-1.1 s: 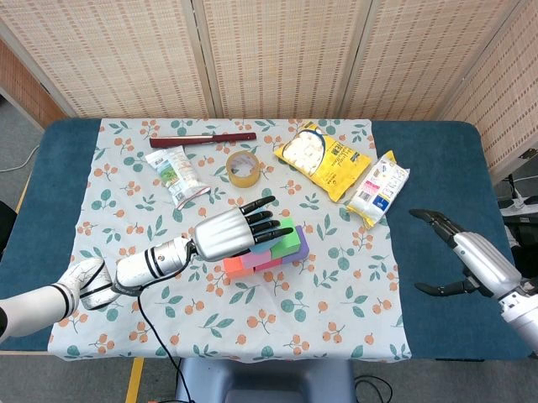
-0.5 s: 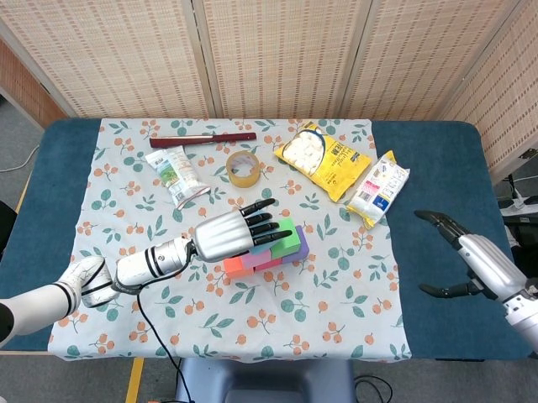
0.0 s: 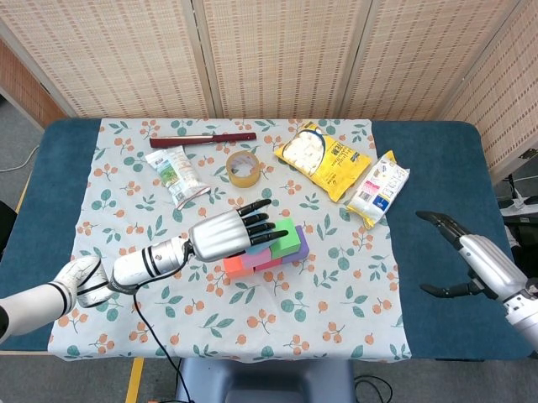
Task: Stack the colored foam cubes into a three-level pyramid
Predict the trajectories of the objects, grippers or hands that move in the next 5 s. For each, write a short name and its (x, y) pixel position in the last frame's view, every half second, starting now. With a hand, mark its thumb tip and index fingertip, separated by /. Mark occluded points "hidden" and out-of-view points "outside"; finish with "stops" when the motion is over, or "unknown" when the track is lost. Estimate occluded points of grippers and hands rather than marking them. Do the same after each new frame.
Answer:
left robot hand: (247, 250)/(288, 233) (245, 249)/(287, 232) (247, 253)/(288, 235) (250, 252)/(290, 236) (234, 243)/(271, 222) (155, 235)/(175, 199) (85, 253)/(84, 210) (66, 265)/(56, 222) (66, 264)/(55, 221) (69, 264)/(59, 222) (71, 265)/(62, 222)
right robot hand: (419, 286)/(416, 213) (419, 287)/(414, 214) (419, 287)/(415, 214) (421, 286)/(418, 213) (418, 285)/(412, 212) (389, 278)/(371, 210) (328, 263)/(295, 207) (278, 255)/(239, 206) (266, 255)/(232, 210) (274, 249)/(247, 208) (279, 248)/(254, 207)

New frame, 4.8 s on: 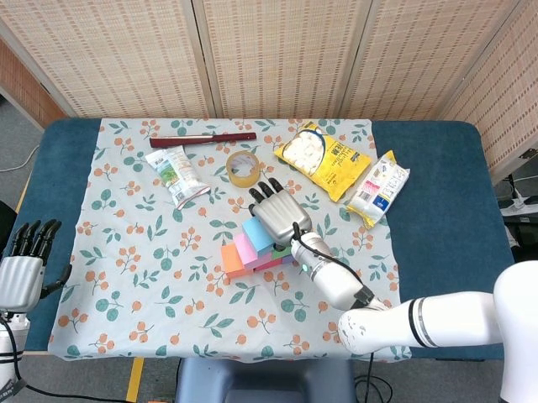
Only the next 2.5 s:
light blue foam cube: (262, 233) (273, 232) stops
right robot hand: (275, 248)/(250, 207) (285, 248)/(261, 207) (282, 249)/(260, 208) (282, 247)/(254, 198) (291, 243)/(262, 186) (395, 272)/(394, 212)

